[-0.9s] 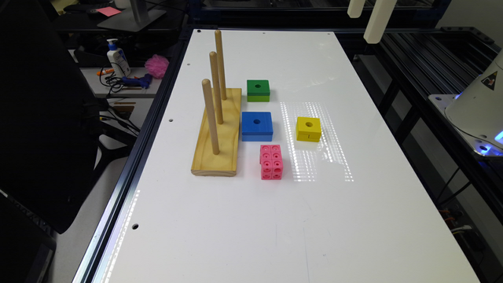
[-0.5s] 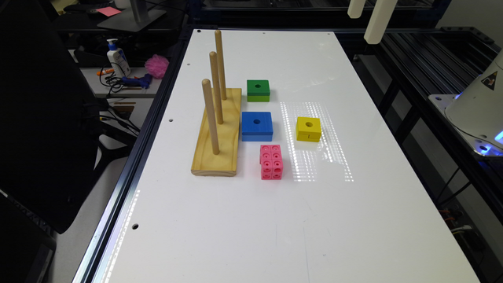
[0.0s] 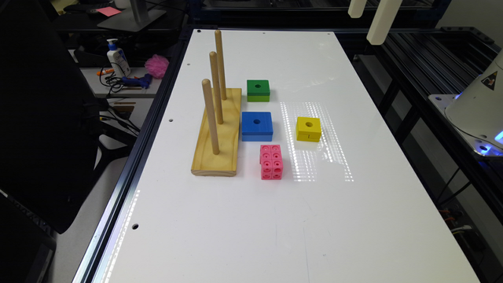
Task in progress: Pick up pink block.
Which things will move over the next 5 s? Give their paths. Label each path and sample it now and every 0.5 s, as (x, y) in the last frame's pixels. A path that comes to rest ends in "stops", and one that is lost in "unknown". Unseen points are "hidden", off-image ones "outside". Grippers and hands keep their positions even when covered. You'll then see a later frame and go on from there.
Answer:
gripper: (363, 24) (349, 33) (326, 41) (324, 45) (312, 73) (308, 89) (306, 95) (300, 110) (296, 123) (294, 133) (290, 140)

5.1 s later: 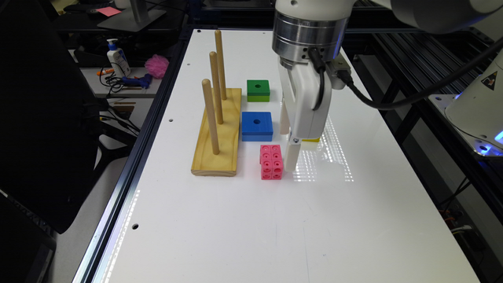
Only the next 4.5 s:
pink block: (271, 162) (271, 162) (271, 162) (271, 163) (271, 164) (271, 162) (273, 152) (275, 138) (279, 120) (282, 101)
gripper: (288, 140) (284, 139) (277, 158) (274, 159) (273, 161) (273, 160) (274, 149) (275, 140) (278, 122) (283, 103)

